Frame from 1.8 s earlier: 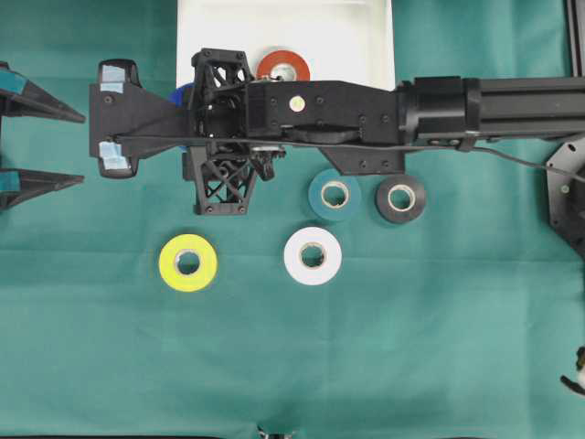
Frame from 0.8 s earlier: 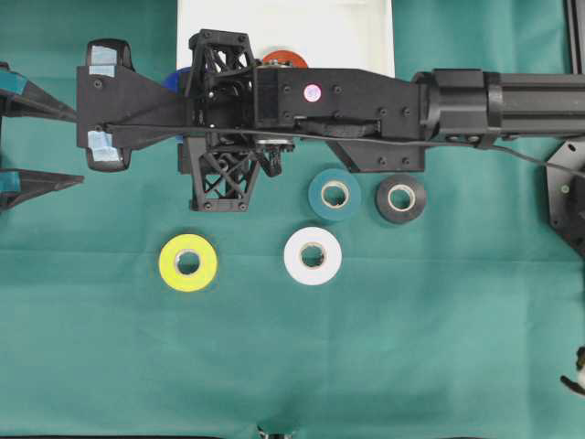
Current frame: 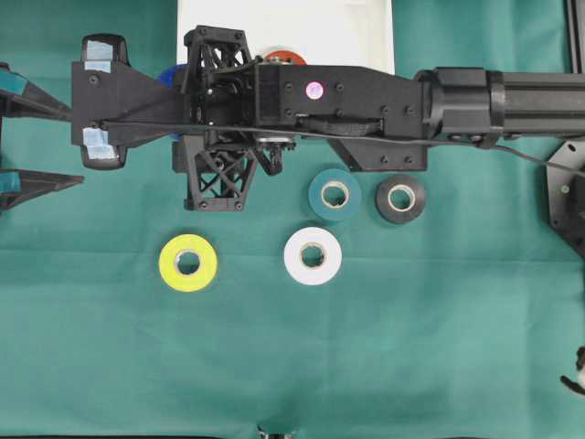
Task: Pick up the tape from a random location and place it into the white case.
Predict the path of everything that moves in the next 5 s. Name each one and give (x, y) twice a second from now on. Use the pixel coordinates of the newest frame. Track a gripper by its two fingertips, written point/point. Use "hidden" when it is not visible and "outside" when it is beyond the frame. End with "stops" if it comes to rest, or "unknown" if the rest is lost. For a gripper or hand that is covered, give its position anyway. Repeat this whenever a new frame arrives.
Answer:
blue tape roll: (189, 101) (192, 73) hidden hidden hidden hidden (238, 15) (240, 41) (237, 45) (239, 47) (240, 48)
robot's right gripper: (182, 144)/(185, 113) (182, 135)/(186, 105) (194, 32)/(203, 3) outside outside (217, 5)/outside (220, 46)/(230, 25) (219, 74)/(228, 55) (219, 75)/(227, 56) (212, 95)/(234, 46) (208, 76)/(231, 23)

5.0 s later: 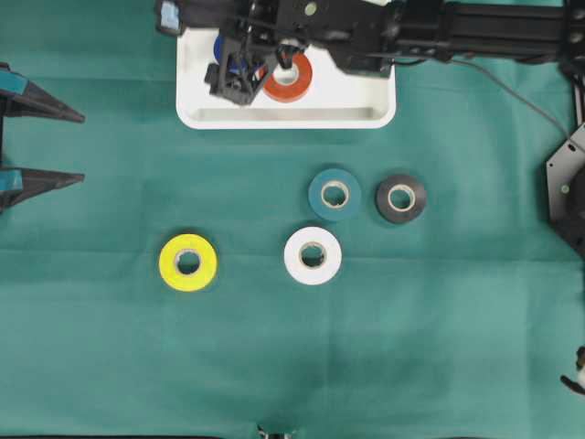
robot's right gripper: (208, 75)/(231, 23) (206, 24)/outside (214, 13)/outside (218, 7)/outside (293, 30)/outside (366, 45)/outside (372, 64)/outside (365, 184)/(374, 110) (425, 185)/(426, 110) (470, 143)/(479, 80) (458, 159)/(464, 98)

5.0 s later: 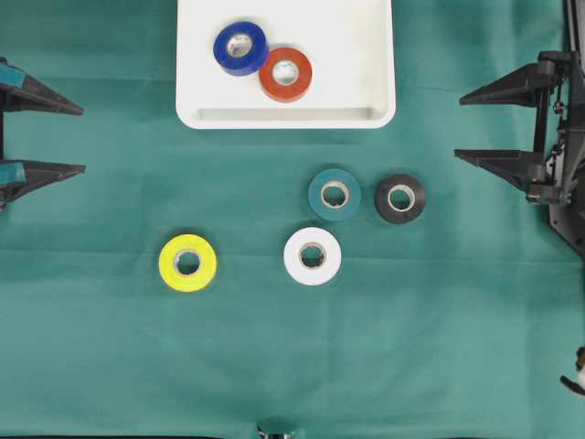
robot's left gripper: (84, 108)/(85, 176) (84, 108)/(85, 176) (84, 108)/(85, 176) (82, 96)/(87, 163) (91, 100)/(93, 169) (193, 113)/(195, 180) (317, 118)/(317, 188) (359, 116)/(359, 187) (357, 117)/(357, 185) (350, 123)/(350, 190) (355, 111)/(350, 182)

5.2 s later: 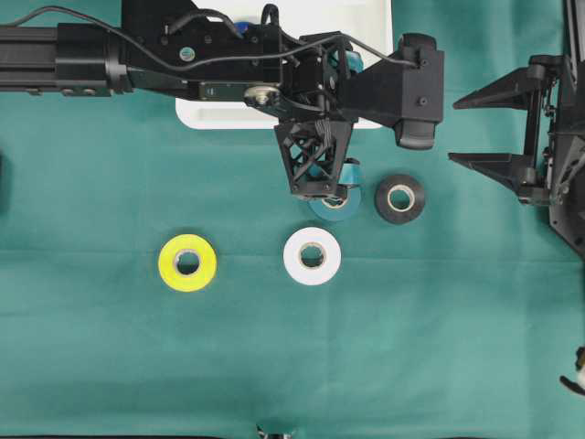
teal tape roll: (335, 195) (335, 195) (335, 195) (335, 195) (335, 195) (335, 195) (331, 195) (327, 195) (326, 195) (335, 185) (333, 157)
robot's left gripper: (356, 109)/(352, 181) (357, 110)/(353, 181) (354, 113)/(350, 183) (345, 133)/(343, 199) (340, 142)/(338, 203) (337, 150)/(337, 206) (334, 151)/(334, 199) (332, 174)/(332, 187) (331, 174)/(331, 186) (339, 158)/(339, 172) (335, 129)/(335, 145)

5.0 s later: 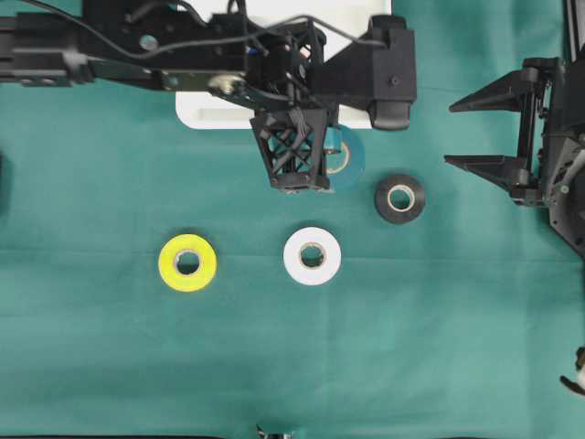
teal tape roll: (333, 157) (322, 143) (322, 143) (323, 143) (321, 106) (304, 16) (305, 12) (321, 18) (331, 31) (320, 48) (315, 59)
robot's left gripper: (335, 129)/(335, 145) (325, 109)/(325, 127) (325, 110)/(325, 128) (325, 109)/(325, 127) (322, 76)/(324, 93) outside outside outside/(325, 1) outside/(333, 10) (320, 24)/(324, 37) (313, 38)/(318, 50)

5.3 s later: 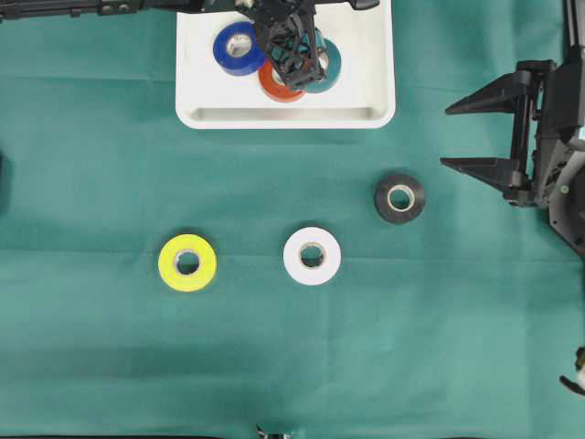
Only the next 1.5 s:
teal tape roll: (314, 65) (327, 78) stops
robot's left gripper: (314, 39)/(318, 51) (310, 16)/(328, 71) (309, 14)/(327, 70) outside/(337, 48)

